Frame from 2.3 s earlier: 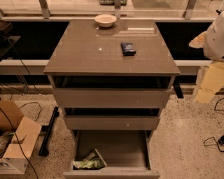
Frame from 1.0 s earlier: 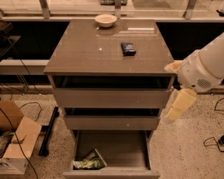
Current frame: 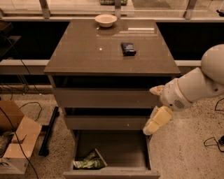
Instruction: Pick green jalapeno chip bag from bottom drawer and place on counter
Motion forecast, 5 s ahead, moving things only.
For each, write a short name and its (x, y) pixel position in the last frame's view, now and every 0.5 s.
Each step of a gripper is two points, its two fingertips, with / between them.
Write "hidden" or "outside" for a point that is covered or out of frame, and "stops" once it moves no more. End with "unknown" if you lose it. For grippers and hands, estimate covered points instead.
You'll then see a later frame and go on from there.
robot gripper with yellow fingers: (146, 133)/(150, 90) (127, 148)/(135, 110) (111, 160)/(122, 128) (106, 159)/(119, 129) (100, 159)/(114, 133) (92, 161)/(109, 139) (87, 164)/(105, 146) (86, 164)/(103, 147) (83, 164)/(99, 148) (81, 164)/(96, 149) (81, 164)/(92, 151)

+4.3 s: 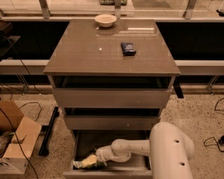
green jalapeno chip bag: (92, 162) (91, 162) (89, 162) (87, 161) (86, 160) (86, 160) (88, 159) (93, 158) (106, 147) (110, 139) (110, 133)
robot gripper with yellow fingers: (81, 164)/(97, 149) (81, 164)/(93, 151) (83, 162)/(89, 155) (85, 160)/(87, 156) (85, 158)/(86, 156) (85, 156)/(86, 154) (87, 155)/(88, 153) (93, 154)/(94, 152) (107, 143)/(108, 141) (111, 136)/(112, 134) (111, 129)/(112, 127)

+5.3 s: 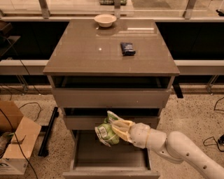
green jalapeno chip bag: (110, 129) (108, 123) (109, 120) (111, 112) (113, 96) (110, 71) (103, 50) (98, 43) (96, 42) (95, 43) (93, 47)
robot gripper with yellow fingers: (111, 125)/(112, 122) (109, 120)/(110, 117) (109, 116)/(111, 114) (111, 108)/(112, 105) (114, 92)/(115, 89) (109, 67)/(111, 64) (101, 44)/(103, 41) (97, 35)/(98, 32) (94, 35)/(96, 32) (93, 37)/(94, 34) (90, 41)/(92, 37)

